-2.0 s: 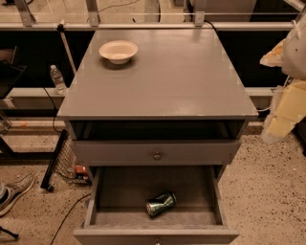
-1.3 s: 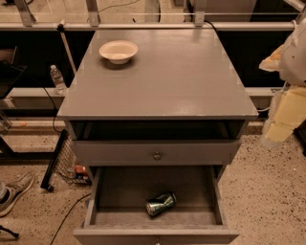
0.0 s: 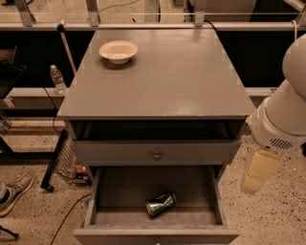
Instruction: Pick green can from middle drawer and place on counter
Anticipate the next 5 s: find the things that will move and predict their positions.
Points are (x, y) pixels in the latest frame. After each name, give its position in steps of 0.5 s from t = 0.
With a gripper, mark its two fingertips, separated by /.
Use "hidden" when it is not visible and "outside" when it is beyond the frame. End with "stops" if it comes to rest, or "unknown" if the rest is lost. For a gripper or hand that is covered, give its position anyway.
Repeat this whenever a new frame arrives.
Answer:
robot gripper: (247, 191)/(246, 121) (243, 199)/(249, 134) (237, 205)/(245, 144) (228, 210)/(238, 153) (221, 212)/(232, 158) (216, 215)/(226, 162) (211, 219)/(220, 169) (200, 218)/(208, 171) (195, 218)/(203, 173) (194, 219)/(202, 175) (190, 219)/(197, 176)

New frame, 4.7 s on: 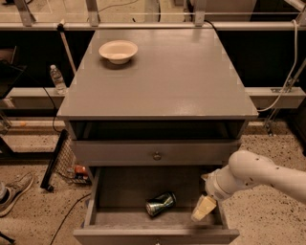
robot gripper: (194, 219)/(201, 176) (188, 219)/(194, 176) (183, 218)/(187, 175) (176, 216)/(180, 174) (172, 215)/(176, 173) (171, 216)/(174, 174) (168, 217)/(169, 177) (164, 219)/(163, 178) (161, 214)/(159, 183) (159, 210)/(158, 189) (160, 209)/(161, 191)

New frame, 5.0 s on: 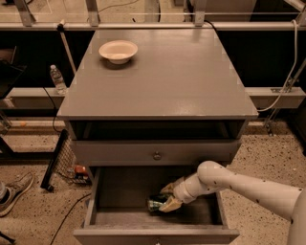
green can: (161, 202) (173, 201) (177, 198) (179, 195) (181, 190) (183, 187) (182, 185) (183, 181) (186, 173) (188, 165) (190, 157)
robot gripper: (160, 209)/(161, 191) (171, 208)/(172, 190) (175, 206)/(177, 187) (176, 203)/(178, 184) (179, 200)/(180, 180) (180, 196)/(180, 176) (179, 195)/(180, 174) (180, 192)/(181, 170) (183, 185)/(183, 162) (185, 177)/(185, 153) (187, 169)/(187, 145)

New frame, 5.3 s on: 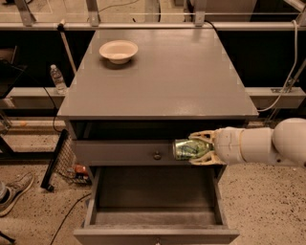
green can: (193, 149) (195, 136) (195, 126) (195, 116) (192, 101) (189, 88) (188, 81) (185, 79) (183, 77) (181, 76) (179, 78)
robot gripper: (190, 162)/(189, 137) (192, 148)/(191, 123) (193, 139)/(192, 112) (192, 129)/(190, 102) (190, 114)/(187, 86) (188, 101)/(185, 73) (186, 94)/(185, 66) (183, 90)/(183, 63) (179, 87)/(182, 61) (177, 86)/(181, 62) (175, 86)/(179, 65)

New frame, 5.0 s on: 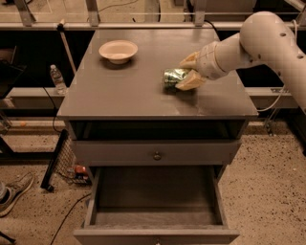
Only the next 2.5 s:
green can: (179, 78) (178, 77) (177, 75) (177, 73) (177, 69) (176, 67)
robot gripper: (175, 86)/(179, 65) (176, 92)/(180, 59) (177, 98)/(181, 53) (177, 103)/(182, 49) (185, 98)/(193, 44) (193, 94)/(204, 38)

